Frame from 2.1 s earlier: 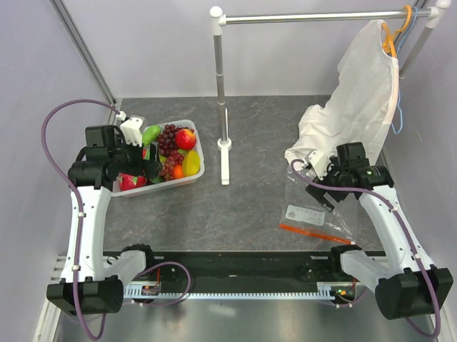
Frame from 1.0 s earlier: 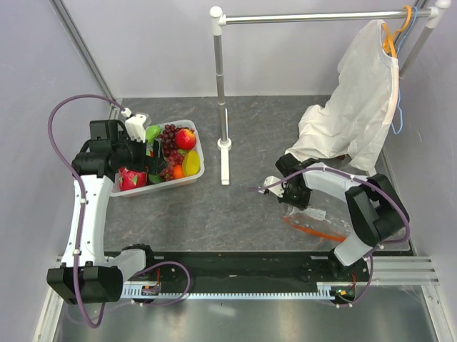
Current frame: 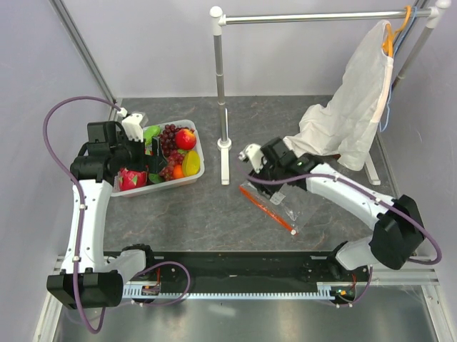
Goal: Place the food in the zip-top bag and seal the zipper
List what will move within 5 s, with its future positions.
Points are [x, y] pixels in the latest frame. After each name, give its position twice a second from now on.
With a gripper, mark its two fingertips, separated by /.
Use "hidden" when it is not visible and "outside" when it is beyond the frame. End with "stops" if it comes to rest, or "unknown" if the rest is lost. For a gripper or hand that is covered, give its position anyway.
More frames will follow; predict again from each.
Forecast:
clear zip-top bag with orange zipper: [289, 192] [289, 192] [287, 190] [261, 162] [257, 165] [261, 171] [256, 179] [257, 179] [259, 178] stops
robot's left gripper: [144, 158]/[167, 162] [144, 159]/[166, 162] [146, 159]/[168, 161] [196, 156]/[214, 162] [227, 165]/[244, 168] [241, 165]/[243, 165] [224, 177]/[224, 177] [206, 167]/[222, 174] [133, 151]/[154, 155] [131, 155]/[145, 168] [149, 173]/[156, 190]
robot's right gripper: [261, 193]/[269, 181] [268, 209]/[272, 203] [268, 204]/[268, 204] [251, 159]/[251, 159] [251, 160]/[251, 160] [267, 165]/[267, 165] [273, 172]/[273, 172] [264, 173]/[264, 173] [264, 173]/[264, 173] stops

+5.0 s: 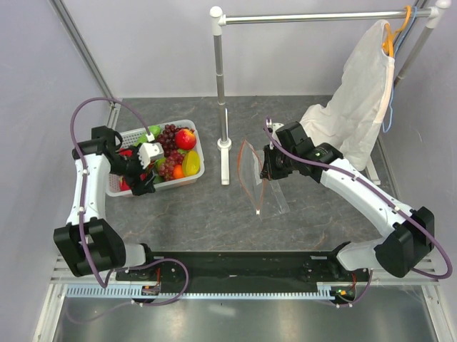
clear zip-top bag with orange zipper: [261, 180] [262, 180] [263, 180] [263, 180] [263, 180] [260, 179] [251, 174] [247, 171] stops
dark green chili pepper: [152, 171] [152, 173] [172, 149] [207, 157] [244, 176] [257, 187] [255, 190] [250, 188] stops
robot's left gripper: [148, 172]/[155, 190] [158, 173]/[160, 178] [155, 139]/[157, 143] [199, 150]/[201, 154] [239, 164]/[240, 168] [246, 159]/[252, 175] [172, 126]/[188, 135] [137, 143]/[155, 152] [129, 167]/[145, 177] [138, 157]/[149, 167] [141, 160]/[147, 166]
robot's right gripper: [262, 176]/[262, 176] [262, 176]/[262, 176] [262, 176]/[262, 176] [260, 174]/[260, 174] [257, 172]/[257, 172] [255, 172]/[255, 172] [262, 170]/[262, 170] [257, 167]/[257, 167] stops

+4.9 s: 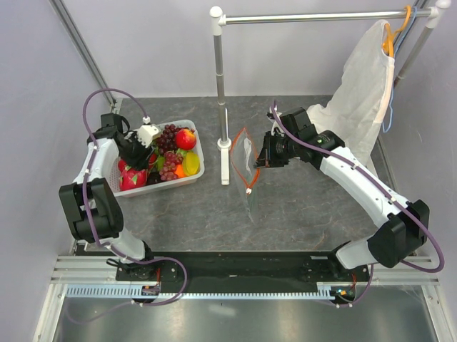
clear zip-top bag with orange zipper: [246, 170] [246, 170] [246, 170] [245, 171] [244, 175] [240, 182] [236, 184] [238, 181] [242, 184] [250, 189] [252, 190]
dark green chili pepper: [249, 190] [249, 190] [249, 190] [249, 192] [248, 196] [248, 197] [248, 200] [249, 200] [252, 202] [260, 210] [263, 212]
pink dragon fruit: [133, 178] [131, 177] [131, 161] [183, 146] [240, 144] [234, 164] [237, 187] [238, 189] [241, 191] [251, 201] [253, 204]
robot's left gripper: [140, 159]/[148, 167] [147, 164]/[147, 164] [138, 144]/[138, 144] [186, 123]/[186, 123] [247, 121]/[247, 121] [245, 145]/[245, 145] [239, 149]/[252, 162] [204, 158]/[219, 165] [226, 180]/[226, 180] [220, 170]/[226, 172] [133, 141]/[152, 142]
robot's right gripper: [256, 165]/[256, 165] [256, 166]/[256, 166] [256, 166]/[256, 166] [254, 167]/[254, 167] [252, 168]/[252, 168] [253, 167]/[253, 167] [253, 167]/[253, 167] [256, 168]/[256, 168] [259, 170]/[259, 170] [267, 170]/[267, 170] [268, 170]/[268, 170]

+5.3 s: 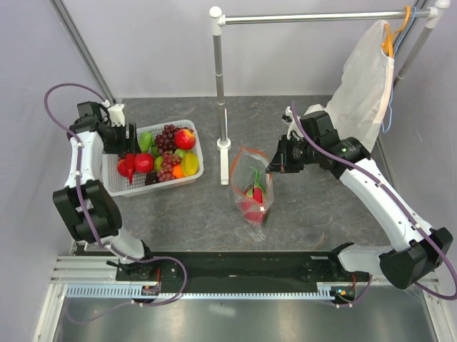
red chili pepper: [130, 165] [130, 164] [172, 161] [218, 158] [251, 157] [254, 173] [251, 192] [250, 194] [250, 194] [250, 195] [248, 196]
red-yellow pomegranate: [185, 139] [185, 139] hidden hidden hidden [185, 139] [185, 139] [185, 139] [185, 138] [208, 141] [240, 154]
robot's left gripper: [123, 151]/[140, 151] [120, 151]/[134, 150] [127, 146]/[133, 145] [198, 116]/[203, 121] [264, 144]/[268, 149] [254, 156]/[265, 162] [183, 121]/[203, 127] [178, 126]/[193, 143] [179, 131]/[191, 147] [183, 121]/[195, 135] [241, 152]/[248, 167]
robot's right gripper: [267, 170]/[267, 170] [267, 171]/[267, 171] [266, 170]/[266, 170] [266, 170]/[266, 170] [266, 170]/[266, 170] [266, 170]/[266, 170] [266, 170]/[266, 170] [266, 170]/[266, 170] [266, 170]/[266, 170] [266, 170]/[266, 170] [257, 164]/[257, 164]

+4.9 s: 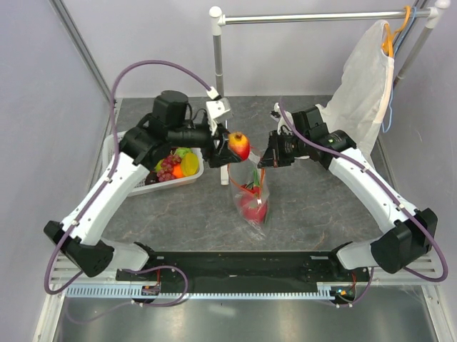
red-yellow pomegranate: [239, 146] [244, 179] stops
dark purple grape bunch: hidden hidden [170, 138] [170, 138] [169, 138] [167, 135] [178, 125] [228, 153] [246, 177] [242, 192] [244, 200]
robot's left gripper: [234, 139]/[241, 157] [233, 153]/[244, 168] [151, 125]/[170, 125] [156, 139]/[174, 139] [163, 138]/[175, 139] [162, 129]/[162, 129] [170, 112]/[170, 112] [225, 138]/[225, 138] [258, 171]/[258, 171] [252, 158]/[261, 174] [161, 134]/[177, 136]

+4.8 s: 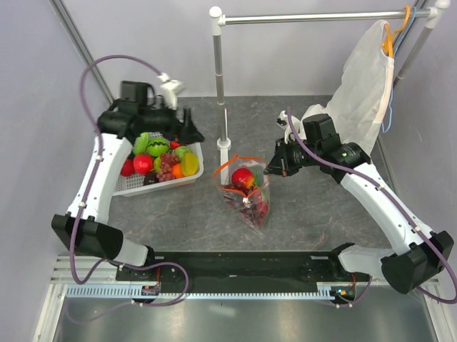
light green gourd: [141, 143] [141, 143] [141, 143] [139, 142] [140, 142] [141, 121] [223, 146] [247, 174] [251, 181] [254, 185] [260, 189]
robot's left gripper: [191, 132]/[206, 139] [133, 134]/[151, 134] [135, 132]/[152, 133] [133, 132]/[146, 133] [137, 134]/[147, 135] [133, 112]/[143, 114] [224, 128]/[230, 137] [249, 164]/[254, 169] [247, 152]/[256, 173] [184, 132]/[200, 148] [144, 151]/[159, 154]

